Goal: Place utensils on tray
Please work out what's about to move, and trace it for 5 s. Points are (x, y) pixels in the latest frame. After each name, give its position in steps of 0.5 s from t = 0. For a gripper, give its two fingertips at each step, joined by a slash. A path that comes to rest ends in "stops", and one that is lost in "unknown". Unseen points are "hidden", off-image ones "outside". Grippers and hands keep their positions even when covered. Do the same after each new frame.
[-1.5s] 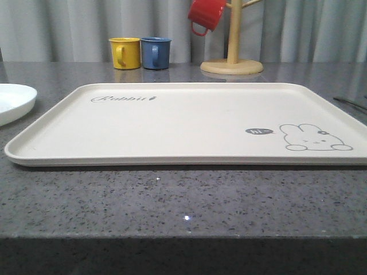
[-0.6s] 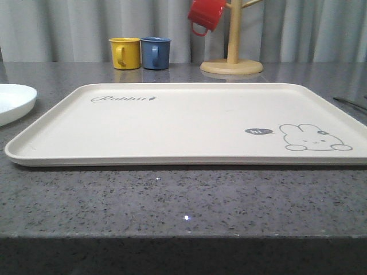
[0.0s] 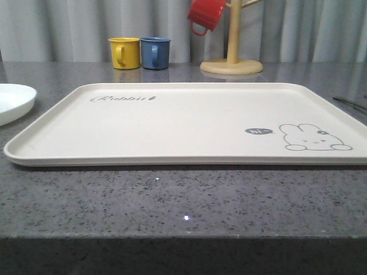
white plate: (14, 103) (14, 103) (14, 103) (14, 103) (14, 103) (14, 103) (14, 103) (26, 86) (58, 39) (106, 69) (131, 104)
robot's left gripper: outside outside outside outside outside outside outside/(6, 116) outside (53, 16)/(54, 17) (166, 68)/(167, 69) (172, 112)/(172, 112)

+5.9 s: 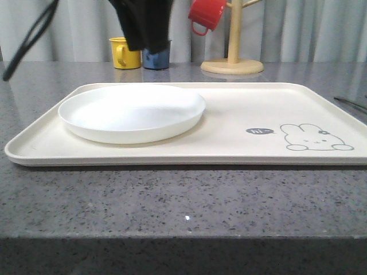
metal fork: (352, 104) (352, 104) (352, 104) (352, 104) (352, 104) (352, 104) (352, 104) (350, 104) (351, 71) (306, 78) (247, 99)
robot's left gripper: (148, 38)/(155, 40) outside outside outside outside stops
robot's right gripper: outside outside outside outside outside outside outside outside outside (290, 49)/(296, 50) (231, 88)/(236, 88)

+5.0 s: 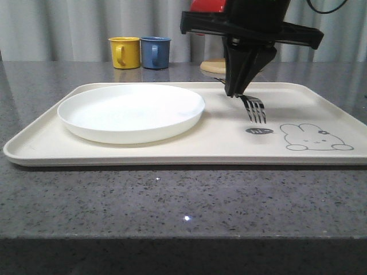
metal fork: (244, 100) (239, 113) (236, 119) stops
metal chopsticks: (366, 97) (366, 97) (366, 97) (366, 97) (366, 97) (366, 97) hidden (360, 37) (309, 89) (299, 103) (288, 117)
robot's right gripper: (232, 88)/(237, 89) (229, 108)/(235, 108) (221, 100)/(255, 102) (291, 38)/(327, 37) outside outside outside outside (303, 88)/(315, 89) (281, 117)/(292, 119) (279, 116)/(295, 117)

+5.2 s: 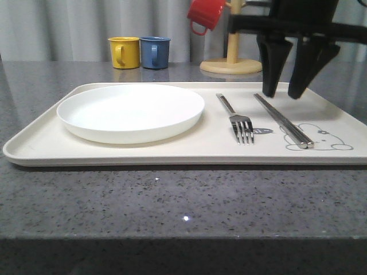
metal spoon: hidden hidden hidden hidden hidden (357, 19) (333, 71) (331, 110) (330, 121) stops
robot's right gripper: (272, 96)/(297, 98) (366, 41)/outside outside outside outside outside (322, 63)/(327, 63) (325, 106)/(330, 107) (325, 113)/(331, 113) (316, 116)/(334, 117) (341, 2)/(353, 3)

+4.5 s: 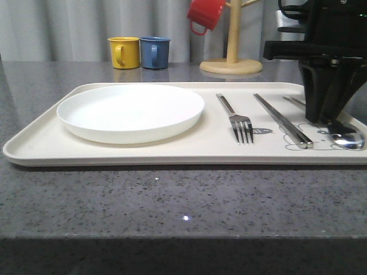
robot's right gripper: (317, 116)/(334, 117) (334, 10)/(350, 11) outside outside outside outside outside outside outside outside outside

